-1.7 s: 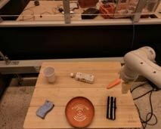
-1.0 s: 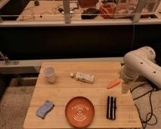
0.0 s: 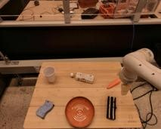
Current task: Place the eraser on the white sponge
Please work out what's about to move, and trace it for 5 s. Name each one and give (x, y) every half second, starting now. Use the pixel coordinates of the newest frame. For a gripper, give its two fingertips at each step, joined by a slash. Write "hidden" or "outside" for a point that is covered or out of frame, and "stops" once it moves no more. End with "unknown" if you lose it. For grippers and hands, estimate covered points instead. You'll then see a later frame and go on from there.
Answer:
robot's right gripper: (124, 94)/(119, 76) (121, 101)/(115, 83) (122, 105)/(113, 87) (122, 108)/(112, 91) (123, 110)/(111, 94) (122, 112)/(110, 96) (122, 114)/(109, 98) (122, 115)/(109, 99) (122, 115)/(109, 99) stops

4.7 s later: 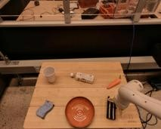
robot's right gripper: (122, 116)/(109, 100) (122, 116)/(109, 100) (122, 116)/(108, 100) (121, 115)/(108, 100) (121, 115)/(108, 100) (121, 115)/(108, 100) (121, 115)/(107, 100) (121, 115)/(107, 100) (121, 114)/(106, 100) (120, 114)/(105, 100) (120, 114)/(105, 100)

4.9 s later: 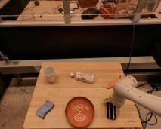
robot's right gripper: (120, 114)/(105, 100) (119, 114)/(104, 100) (119, 114)/(103, 100) (118, 113)/(103, 100) (118, 113)/(102, 100) (118, 113)/(102, 100) stops

